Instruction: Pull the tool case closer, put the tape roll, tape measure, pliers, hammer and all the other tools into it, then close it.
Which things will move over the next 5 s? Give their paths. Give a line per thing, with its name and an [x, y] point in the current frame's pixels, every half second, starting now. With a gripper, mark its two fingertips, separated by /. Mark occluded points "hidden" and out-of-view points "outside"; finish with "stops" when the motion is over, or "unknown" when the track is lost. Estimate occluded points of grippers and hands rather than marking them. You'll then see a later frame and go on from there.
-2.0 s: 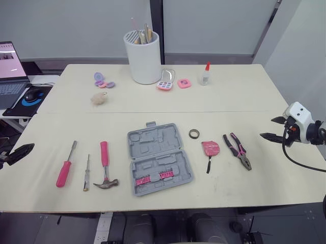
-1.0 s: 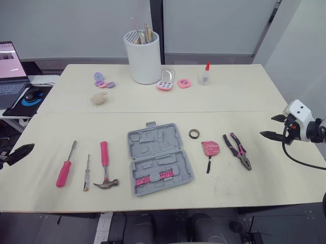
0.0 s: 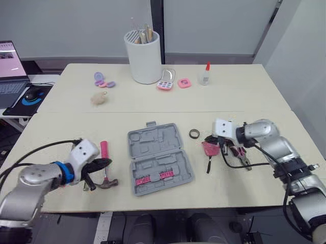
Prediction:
gray tool case: [159, 159] [160, 160] [161, 161] [162, 162] [164, 166] [166, 172] [167, 177] [167, 181] [167, 184] stops
left gripper: [111, 159]/[112, 161] [119, 159]/[121, 161] [128, 159]/[129, 161] [136, 160]/[138, 161] [138, 163]/[139, 164] [140, 166]/[142, 167] [140, 173]/[142, 174] [140, 176]/[142, 178] [140, 178]/[142, 179] stops
right gripper: [205, 139]/[205, 141] [198, 143]/[197, 145] [191, 147]/[190, 149] [183, 151]/[182, 153] [186, 159]/[185, 160] [190, 166]/[189, 168] [192, 170]/[191, 172] [193, 175]/[192, 176] [194, 177]/[193, 178] [197, 177]/[196, 179] [199, 177]/[198, 179]

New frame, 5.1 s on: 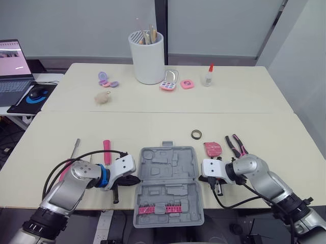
black tape roll: [195, 134] [195, 134] [195, 134] [195, 134] [195, 134] [195, 134] [195, 134] [195, 134] [195, 134] [195, 134] [172, 144]
left gripper: [139, 179]/[141, 181] [95, 167]/[103, 171] [51, 155]/[66, 161] [24, 149]/[43, 156] [40, 143]/[58, 151] [81, 122]/[97, 136] [146, 129]/[156, 150] [149, 128]/[159, 150] [151, 127]/[162, 149] [154, 127]/[166, 148] [131, 140]/[144, 160]
right gripper: [199, 177]/[198, 179] [229, 158]/[224, 165] [258, 138]/[250, 151] [276, 126]/[265, 142] [266, 124]/[257, 141] [245, 121]/[237, 141] [207, 133]/[203, 145] [203, 133]/[199, 142] [198, 133]/[195, 138] [194, 132]/[192, 135] [171, 143]/[168, 146]

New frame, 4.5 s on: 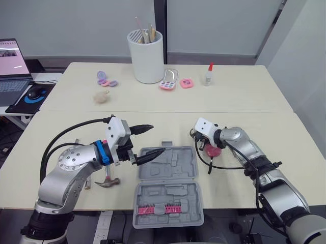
black tape roll: [195, 134] [172, 144] [148, 154] stops
left gripper: [154, 127]/[166, 148] [131, 140]/[144, 160] [108, 154]/[123, 171] [109, 151]/[123, 169] [109, 153]/[122, 170] [108, 153]/[122, 170] [108, 153]/[122, 170] [95, 152]/[109, 168] [62, 150]/[78, 163] [29, 149]/[47, 158] [8, 147]/[28, 154]
right gripper: [194, 132]/[192, 135] [171, 143]/[168, 146] [148, 153]/[145, 156] [146, 153]/[143, 156] [147, 154]/[144, 157] [147, 154]/[144, 157] [148, 153]/[144, 157] [165, 150]/[160, 155] [206, 142]/[199, 152] [247, 133]/[238, 148] [271, 133]/[261, 150]

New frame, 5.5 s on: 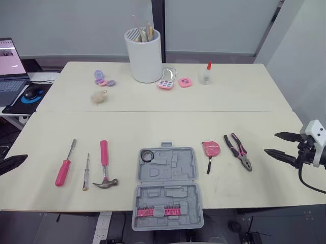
pink tape measure: [211, 149] [211, 149] [211, 149] [211, 149] [211, 149] [211, 149] [211, 150] [213, 159] [218, 181] stops
left gripper: [9, 147]/[28, 155] [12, 144]/[31, 151] [101, 120]/[114, 139] [162, 136]/[168, 165] [169, 140]/[174, 171] [168, 139]/[174, 169] [168, 139]/[174, 169] [168, 146]/[173, 176] [169, 162]/[173, 194] [171, 168]/[173, 202] [175, 170]/[177, 205]
right gripper: [274, 134]/[264, 150] [276, 137]/[264, 152] [259, 149]/[249, 165] [229, 156]/[217, 169] [219, 157]/[208, 166] [215, 159]/[209, 164] [213, 161]/[210, 163] [217, 171]/[214, 172] [223, 193]/[220, 196] [220, 195]/[217, 204] [225, 168]/[224, 193]

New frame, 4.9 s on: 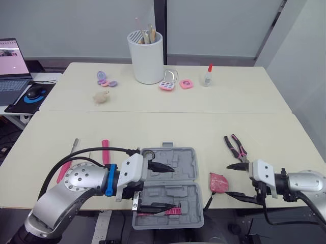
pink tape measure: [218, 184] [218, 184] [217, 184] [209, 173] [197, 158] [193, 158] [189, 158] [185, 158] stops
left gripper: [175, 170]/[177, 205] [177, 169]/[178, 205] [177, 169]/[178, 205] [168, 161]/[171, 194] [154, 149]/[160, 178] [151, 149]/[157, 178] [148, 149]/[155, 177] [146, 149]/[153, 176] [147, 146]/[153, 173] stops
right gripper: [226, 167]/[225, 193] [221, 171]/[219, 194] [217, 172]/[214, 193] [208, 162]/[205, 182] [196, 148]/[194, 168] [193, 146]/[190, 167] [189, 145]/[187, 166] [185, 144]/[184, 165] [183, 145]/[183, 162] [184, 150]/[183, 158] [184, 153]/[182, 160]

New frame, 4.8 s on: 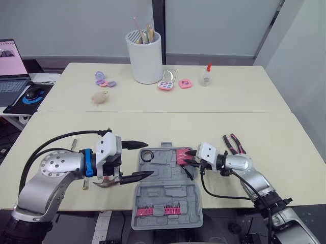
left gripper: [149, 145]/[154, 172] [148, 146]/[153, 173] [148, 147]/[153, 174] [107, 133]/[119, 154] [53, 141]/[68, 155] [10, 148]/[28, 156] [11, 150]/[30, 157] [56, 131]/[71, 144] [123, 118]/[131, 142] [169, 133]/[171, 166] [171, 135]/[173, 168]
right gripper: [185, 152]/[183, 160] [184, 153]/[182, 160] [184, 153]/[182, 160] [213, 129]/[208, 149] [249, 128]/[241, 145] [277, 128]/[267, 143] [277, 131]/[266, 146] [276, 140]/[264, 155] [273, 153]/[260, 167] [262, 158]/[247, 171] [252, 156]/[237, 165]

